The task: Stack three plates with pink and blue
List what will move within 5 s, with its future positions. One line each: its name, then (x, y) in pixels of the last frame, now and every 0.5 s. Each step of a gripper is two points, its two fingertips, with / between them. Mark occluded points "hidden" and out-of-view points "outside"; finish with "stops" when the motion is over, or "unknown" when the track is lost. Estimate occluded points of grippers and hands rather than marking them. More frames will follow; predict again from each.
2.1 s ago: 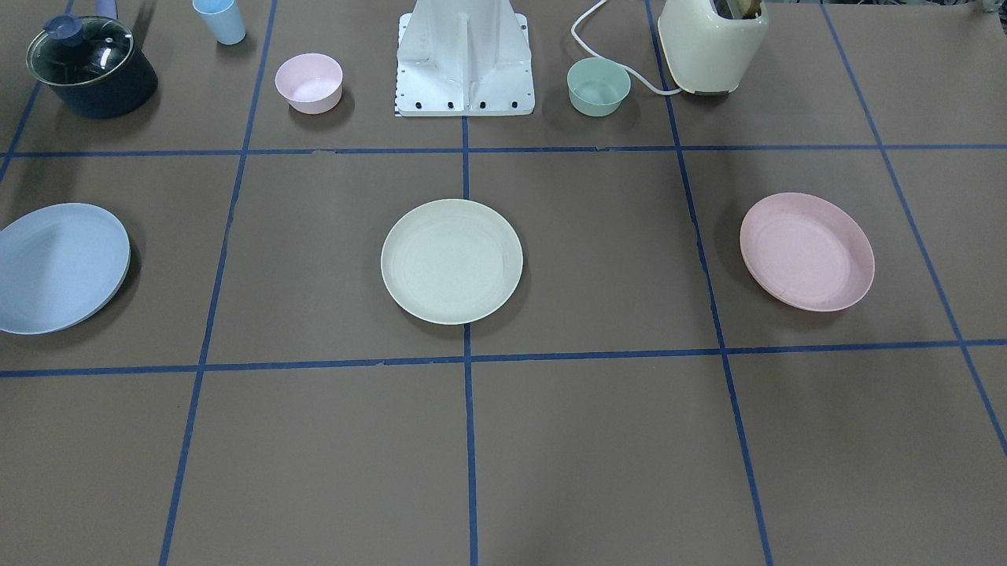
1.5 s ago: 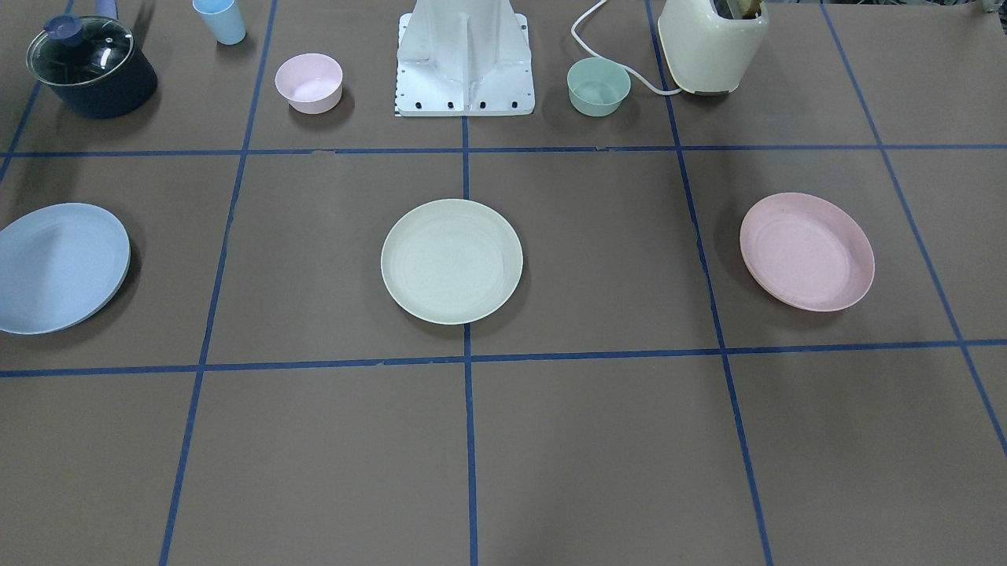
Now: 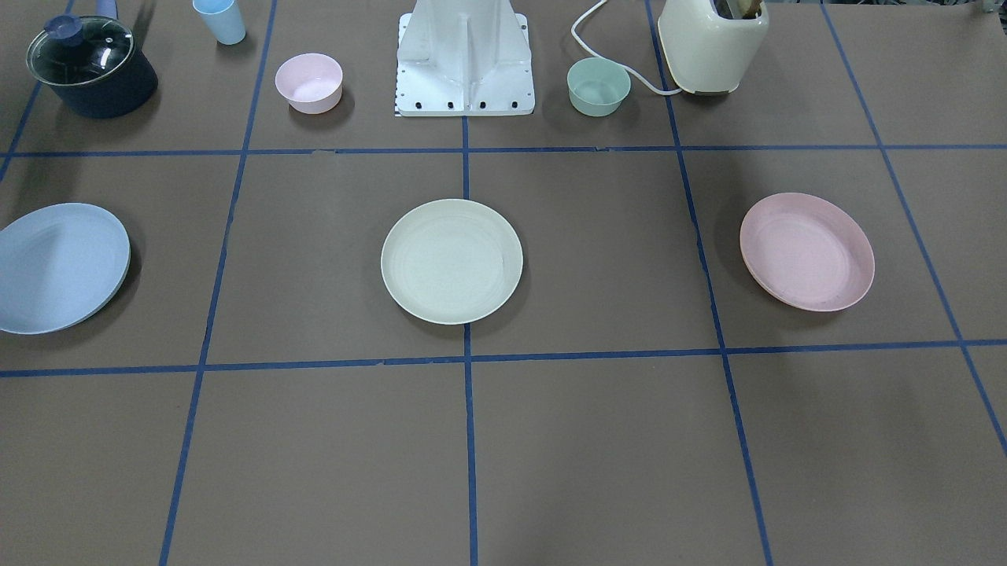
pink plate: (807, 252) (807, 252) (807, 252) (806, 249) (800, 238) (799, 228) (803, 224) (747, 229) (692, 234) (657, 234) (624, 234)
robot's left gripper: outside (1005, 241)/(958, 235) (903, 232)/(863, 228) (869, 231)/(835, 227) (856, 231)/(842, 230) (851, 228)/(848, 227) (870, 221)/(868, 221) (837, 221)/(835, 221) (761, 219)/(759, 219) (689, 217)/(687, 217) (675, 220)/(673, 220)

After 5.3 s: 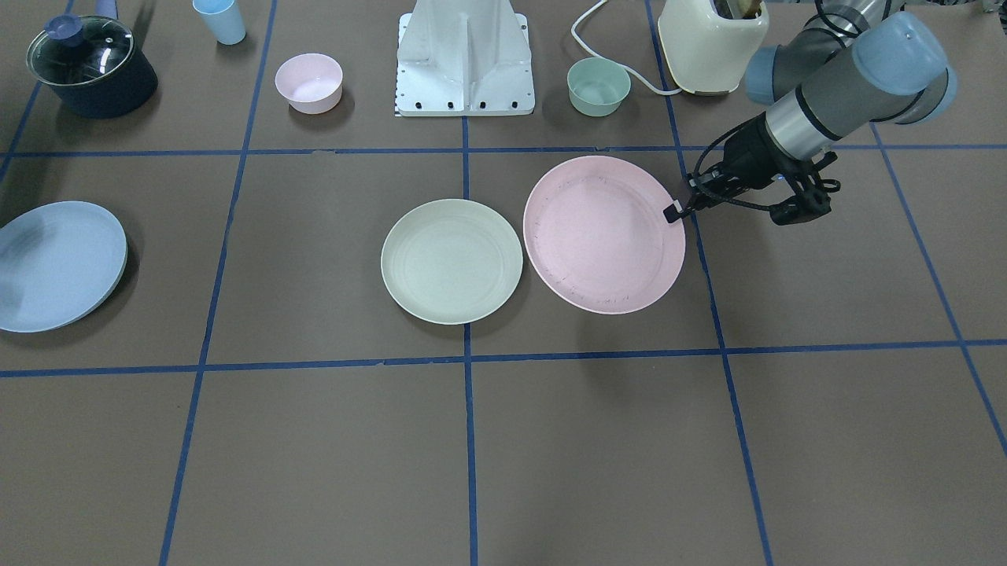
pink plate: (604, 234) (540, 232) (485, 235) (455, 248) (450, 259) stops
blue plate: (52, 266) (59, 256) (62, 246) (55, 237) (63, 237) (136, 249) (248, 260) (388, 262) (434, 255) (441, 255) (448, 255)
robot's left gripper: (669, 218)/(667, 218) (623, 220)/(621, 220) (545, 213)/(542, 213) (518, 222)/(515, 222) (519, 219)/(501, 223) (565, 221)/(520, 226) (628, 235)/(578, 237) (700, 249)/(648, 249) (735, 255)/(682, 255) stops
robot's right gripper: outside (4, 256)/(1, 257) outside outside outside (14, 241)/(12, 241) (181, 255)/(179, 255) (323, 252)/(321, 253) (376, 241)/(374, 241) (384, 236)/(382, 236) (388, 240)/(360, 242)

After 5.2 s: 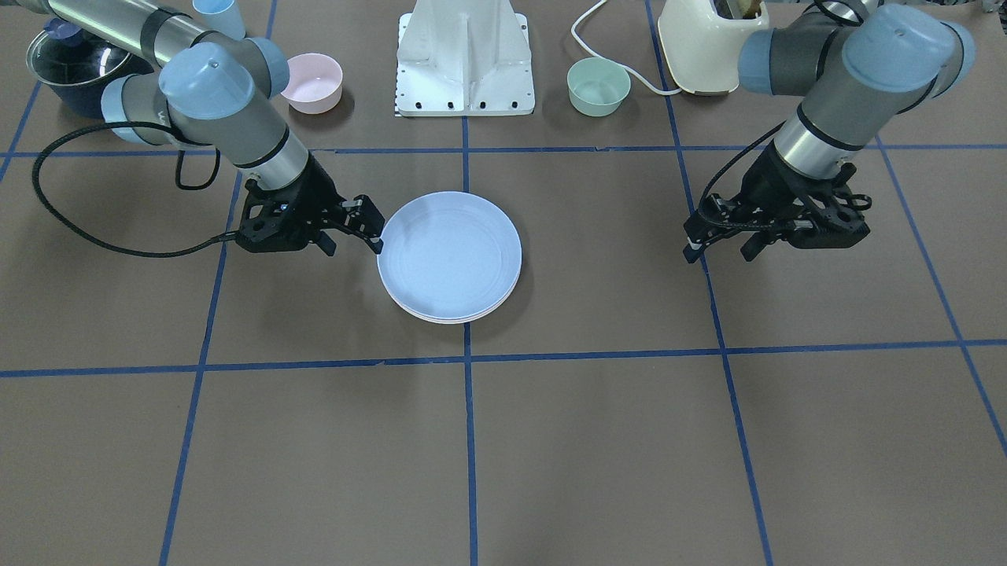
robot's left gripper: (743, 257)/(689, 258) (848, 275)/(786, 272) outside/(972, 276) outside outside outside outside stops
robot's right gripper: (377, 248)/(339, 250) (251, 284)/(189, 288) (40, 286)/outside outside outside outside outside outside outside outside outside

